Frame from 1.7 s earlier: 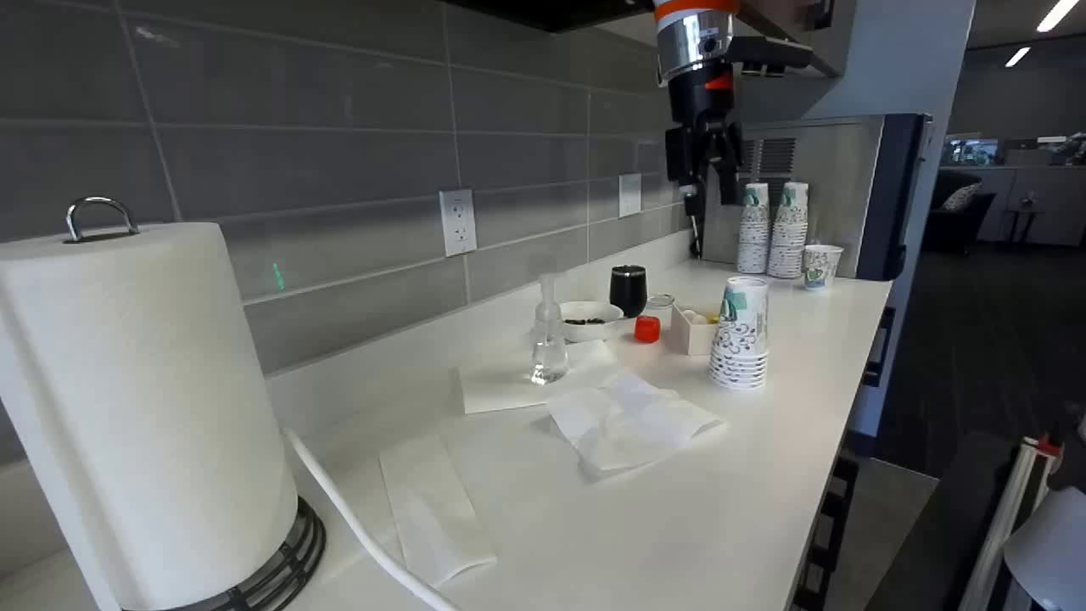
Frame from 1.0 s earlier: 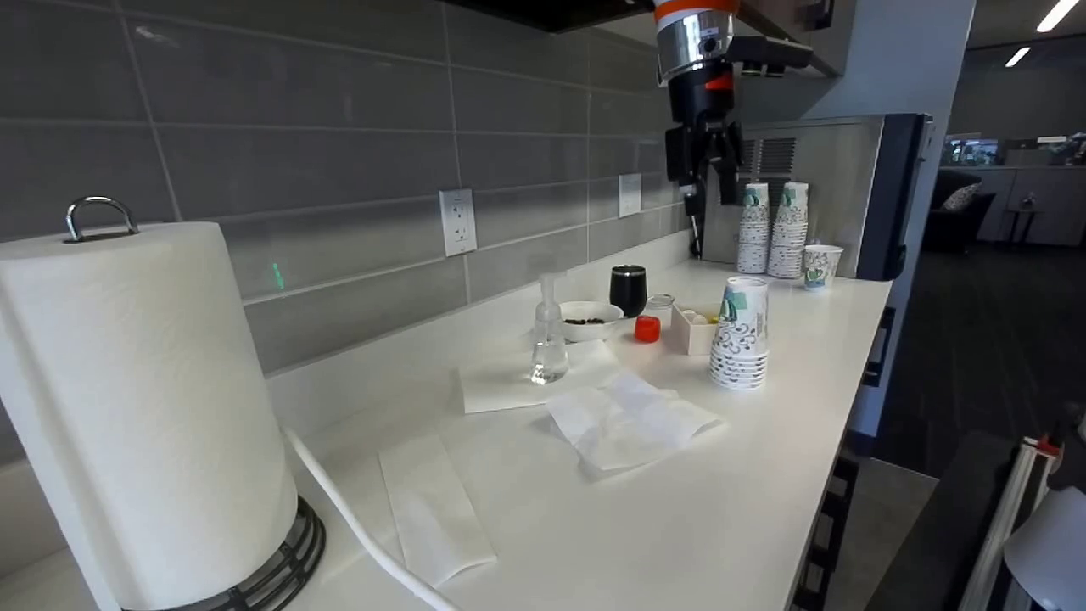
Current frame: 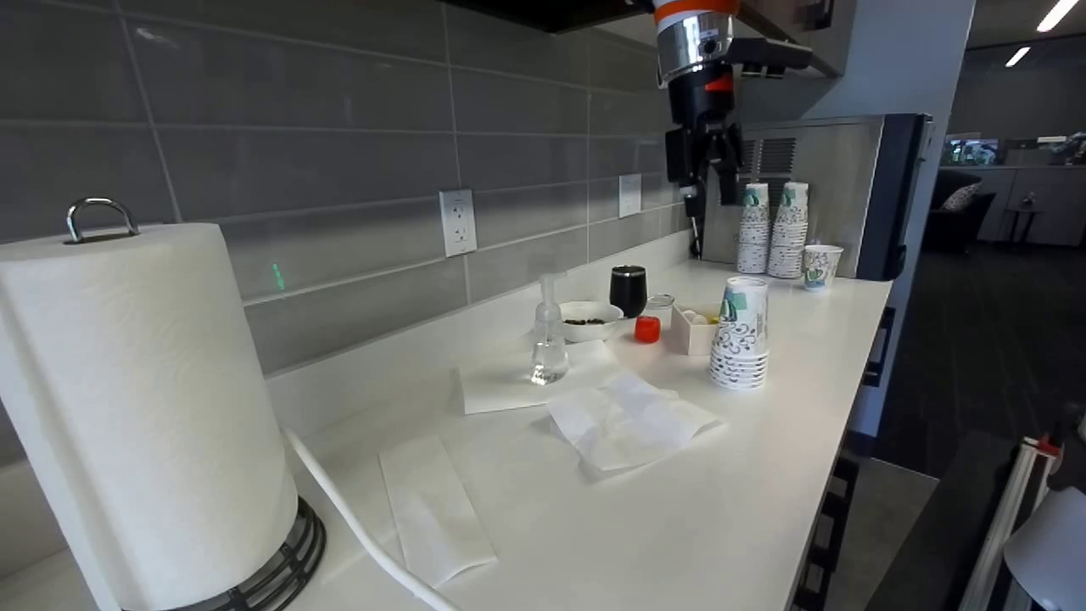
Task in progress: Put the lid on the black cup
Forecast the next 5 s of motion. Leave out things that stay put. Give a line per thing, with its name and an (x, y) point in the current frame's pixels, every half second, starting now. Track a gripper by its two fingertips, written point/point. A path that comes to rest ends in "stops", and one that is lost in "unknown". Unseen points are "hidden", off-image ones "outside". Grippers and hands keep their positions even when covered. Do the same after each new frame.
gripper: (729, 204)/(698, 216) (738, 238)/(704, 251) (759, 232)/(717, 239) (764, 217)/(720, 217) (752, 234)/(711, 230) (734, 240)/(695, 236) (724, 245)/(686, 240) (724, 245)/(686, 240) (723, 254)/(686, 248) (723, 266)/(686, 258) (705, 272)/(669, 264)

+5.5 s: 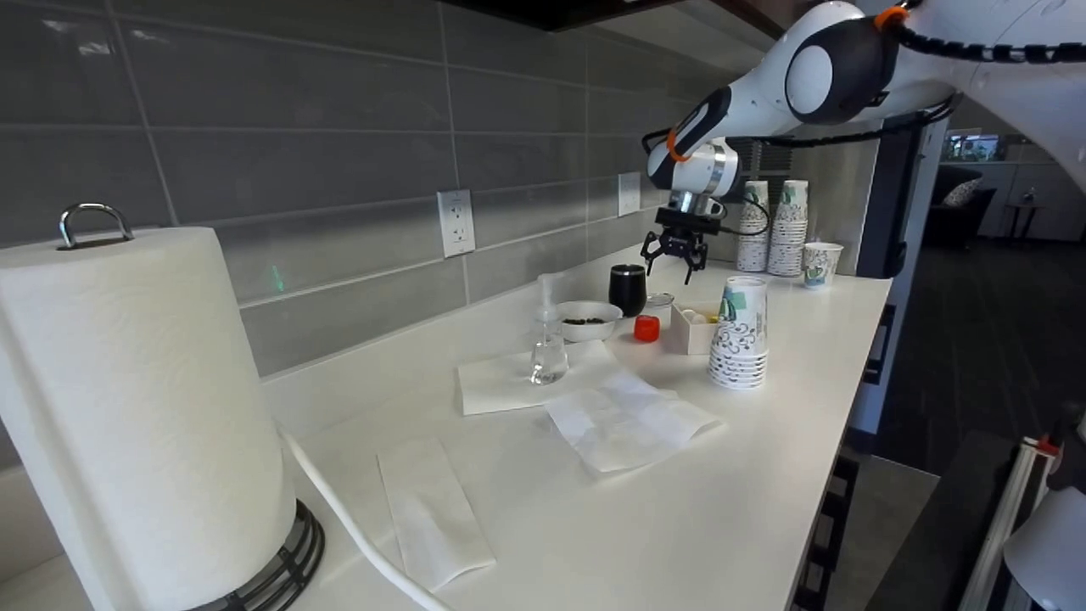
gripper: (687, 283)/(652, 275) (680, 292)/(646, 285) (682, 301)/(647, 297) (680, 303)/(646, 298) (671, 304)/(650, 301) (672, 303)/(650, 300) (679, 299)/(646, 294) (670, 300)/(637, 293) stops

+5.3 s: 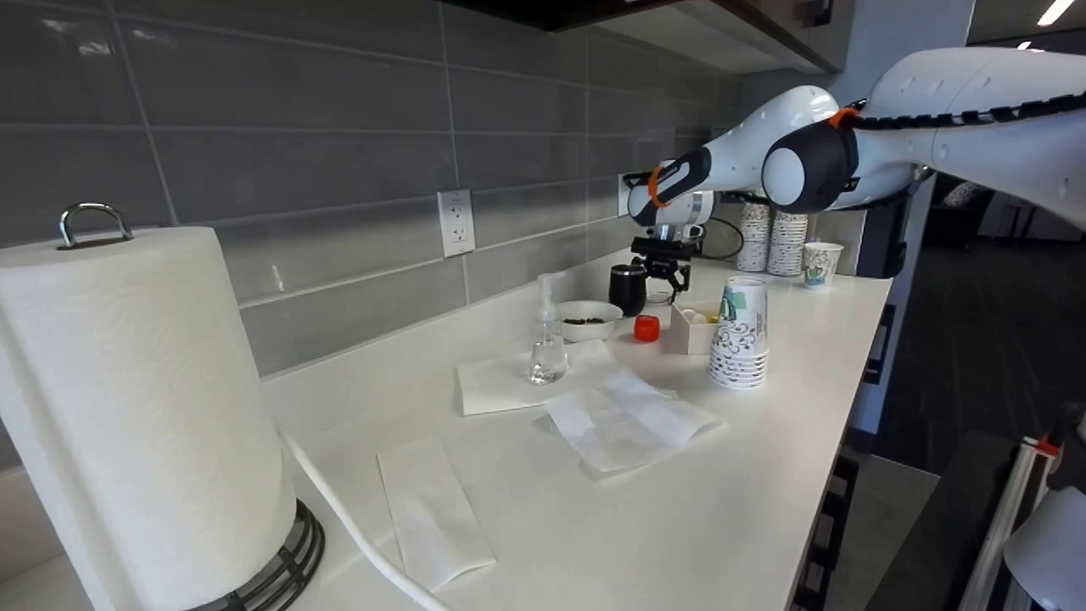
clear plastic lid: (655, 300) (660, 281) (665, 262) (656, 255) (645, 250) (636, 250) stops
gripper: (673, 303)/(643, 298) (686, 291)/(656, 285) (683, 268)/(652, 263) (671, 259)/(640, 255) (661, 253)/(630, 252) (654, 254)/(623, 253) (647, 260)/(616, 260) (656, 259)/(624, 258) stops

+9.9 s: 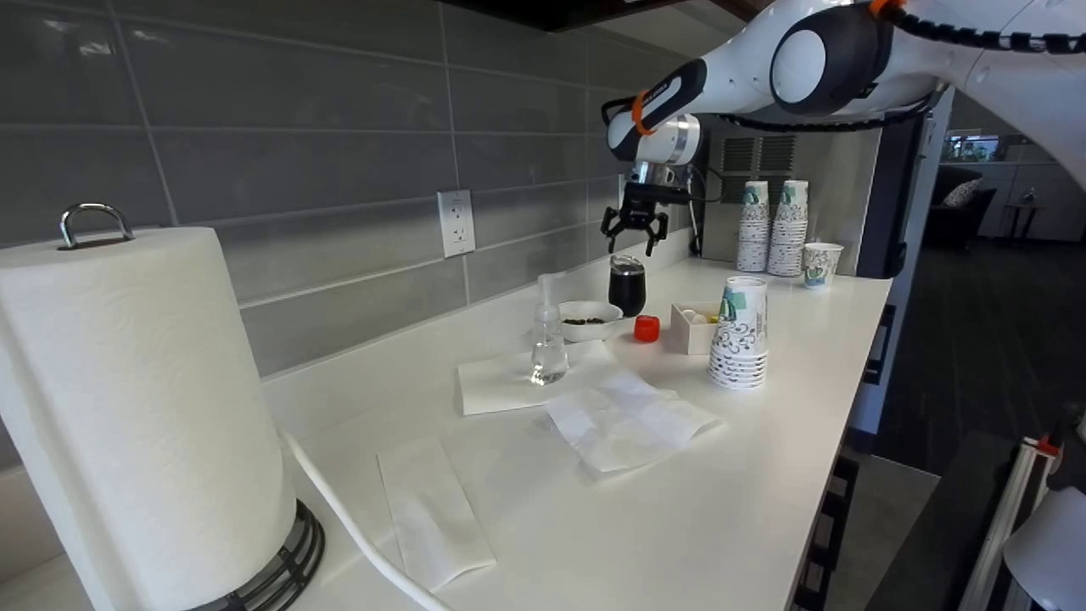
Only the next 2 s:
gripper: (648, 255)/(614, 252) (652, 257)/(618, 256) (662, 251)/(628, 249) (671, 250)/(638, 249) (684, 260)/(650, 261)

